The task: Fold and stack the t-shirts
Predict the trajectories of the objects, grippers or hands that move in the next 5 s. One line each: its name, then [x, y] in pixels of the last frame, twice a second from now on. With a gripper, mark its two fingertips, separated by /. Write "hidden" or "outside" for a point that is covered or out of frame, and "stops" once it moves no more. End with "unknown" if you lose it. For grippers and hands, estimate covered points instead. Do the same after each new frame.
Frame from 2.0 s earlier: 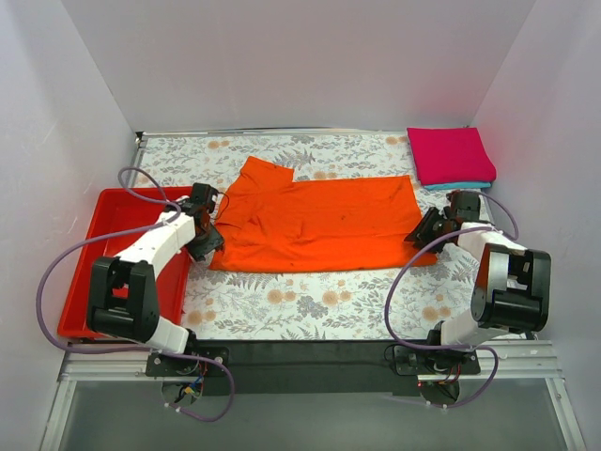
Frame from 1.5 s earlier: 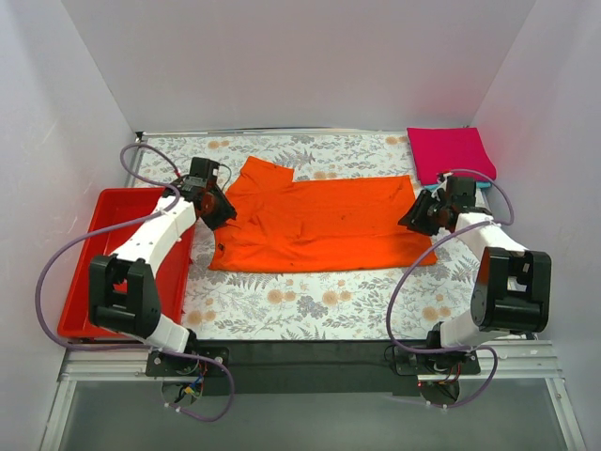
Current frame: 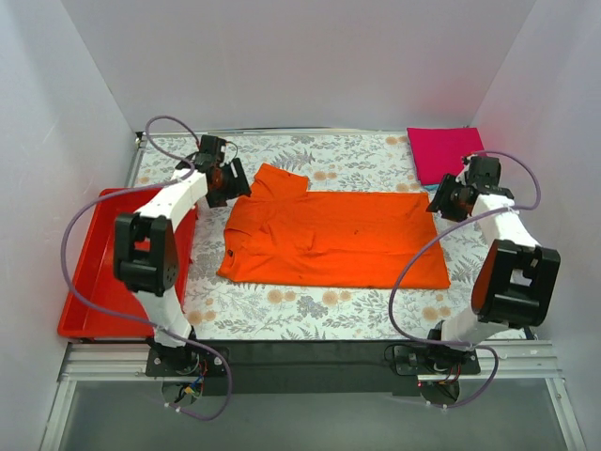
robot's left gripper: [227, 204]/[248, 196] [236, 196]/[256, 193] [242, 193]/[255, 192] [246, 193]/[250, 193] [247, 193]/[250, 193] [245, 193]/[248, 193] [246, 194]/[248, 194] [242, 189]/[245, 189] [235, 187]/[238, 187] [228, 194]/[231, 193] [225, 200]/[228, 199]
robot's right gripper: [429, 209]/[442, 215] [427, 200]/[438, 203] [422, 202]/[434, 204] [420, 196]/[431, 197] [420, 194]/[426, 195] [423, 195]/[424, 195] [422, 197]/[423, 197] [425, 189]/[426, 189] [426, 192]/[427, 192] [431, 197]/[432, 198] [431, 203]/[432, 203]

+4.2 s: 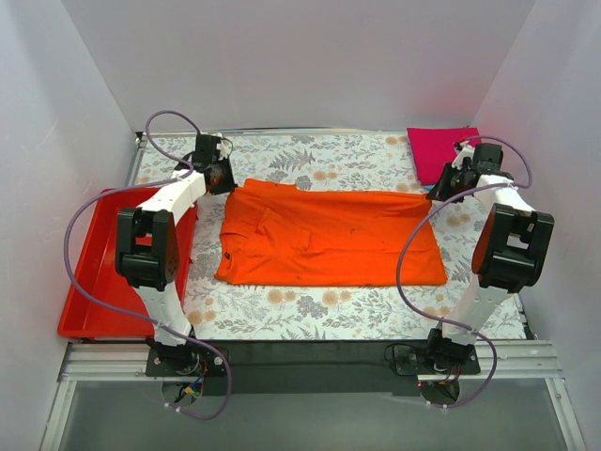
orange t-shirt: [328, 237] [328, 239] [329, 242] [328, 246] [326, 249] [325, 251] stops
robot's left gripper: [231, 189]/[234, 188] [227, 195]/[230, 194] [224, 204]/[227, 204] [224, 208]/[228, 207] [226, 222]/[229, 221] [228, 237]/[232, 236] [216, 232]/[241, 224] [236, 202]/[255, 199] [244, 207]/[251, 206] [247, 208]/[250, 208] [254, 247]/[257, 246]
robot's right gripper: [428, 196]/[429, 196] [430, 198]/[431, 198] [436, 202]/[437, 203] [435, 208]/[436, 209] [437, 222]/[438, 222] [434, 230]/[436, 232] [431, 224]/[443, 233] [393, 213]/[406, 216] [381, 225]/[394, 228] stops

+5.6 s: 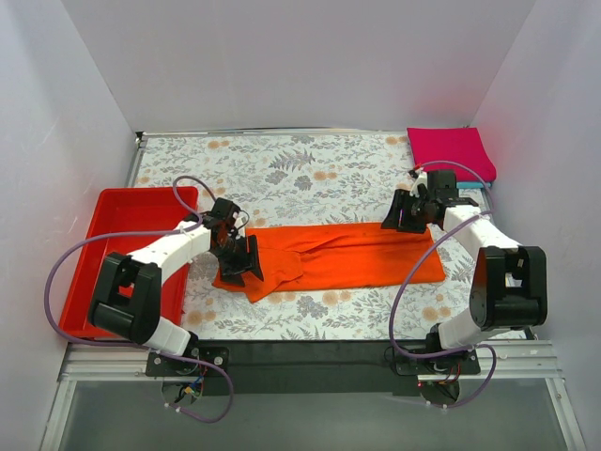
robot's left gripper: [245, 284]/[263, 279] [247, 241]/[266, 235] [245, 247]/[262, 242] stops
robot's right gripper: [383, 226]/[397, 228] [357, 220]/[370, 218] [321, 228]/[331, 224] [327, 243]/[337, 238] [335, 251]/[346, 246] [324, 225]/[335, 221] [330, 242]/[339, 238] [338, 249]/[348, 245] [347, 256]/[357, 252] [372, 259]/[382, 256] [409, 249]/[420, 252]

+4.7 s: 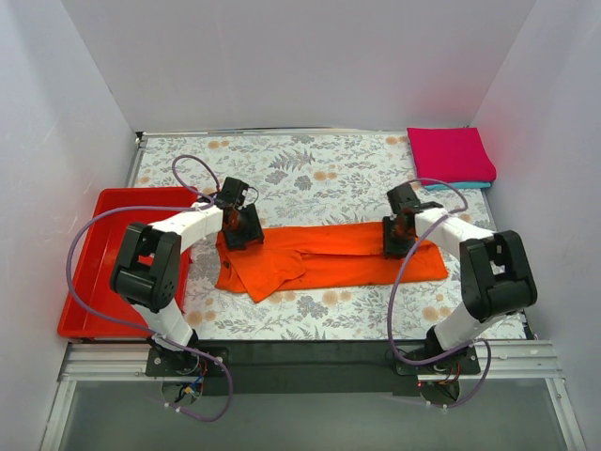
robot's left gripper: [244, 248]/[261, 241] [243, 247]/[260, 241] [242, 247]/[260, 240] [240, 231]/[261, 224] [227, 275]/[248, 266] [238, 295]/[251, 285] [244, 287]/[253, 277] [247, 272]/[249, 269] [255, 249]/[257, 247] [253, 235]/[256, 233] [261, 233]/[270, 225]
robot's right gripper: [387, 256]/[398, 257] [408, 240]/[419, 243] [422, 244]/[429, 248] [420, 236]/[427, 240] [374, 229]/[385, 230] [355, 239]/[366, 237] [357, 238]/[368, 236] [358, 239]/[369, 237] stops

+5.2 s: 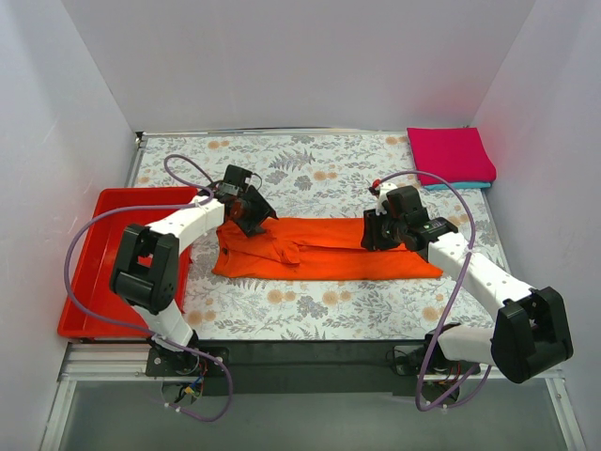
orange t-shirt: [326, 248] [326, 248] [322, 247] [319, 245] [311, 245] [310, 247] [307, 245] [298, 238] [293, 234] stops
robot's left gripper: [264, 230]/[277, 218] [254, 234]/[267, 220] [249, 228]/[260, 218] [261, 180]/[277, 172] [248, 176]/[269, 166] [263, 188]/[282, 179] [265, 192]/[282, 185] [270, 176]/[293, 170] [264, 171]/[292, 161] [269, 272]/[298, 258] [273, 321]/[297, 313]
robot's right gripper: [362, 243]/[372, 241] [360, 251]/[371, 248] [368, 271]/[379, 269] [326, 293]/[336, 289] [328, 298]/[341, 290] [356, 296]/[368, 290] [346, 306]/[356, 301] [308, 310]/[319, 304] [325, 279]/[340, 271] [348, 278]/[363, 274] [351, 284]/[362, 280]

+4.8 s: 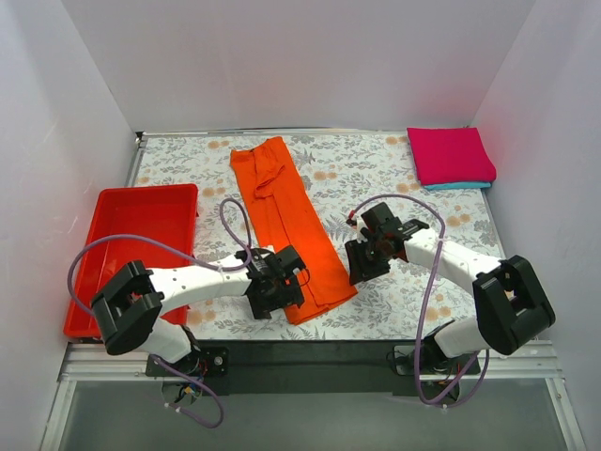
orange t-shirt: [292, 232] [292, 232] [292, 232] [292, 232] [291, 233] [293, 238] [294, 237] [291, 222] [289, 213] stops
robot's left gripper: [271, 315]/[297, 305] [276, 326]/[298, 320] [279, 327]/[298, 322] [278, 322]/[299, 317] [284, 322]/[296, 319] [284, 327]/[288, 326] [285, 329]/[289, 327] [267, 267]/[270, 265] [259, 238]/[262, 237] [258, 234]/[261, 232] [257, 233]/[260, 231]
robot's right gripper: [351, 282]/[363, 279] [349, 287]/[360, 284] [347, 291]/[356, 289] [347, 293]/[354, 291] [348, 293]/[354, 292] [358, 303]/[359, 302] [360, 310]/[360, 309] [338, 249]/[339, 249] [328, 221]/[329, 221] [326, 216]/[327, 216] [325, 216]/[326, 216]

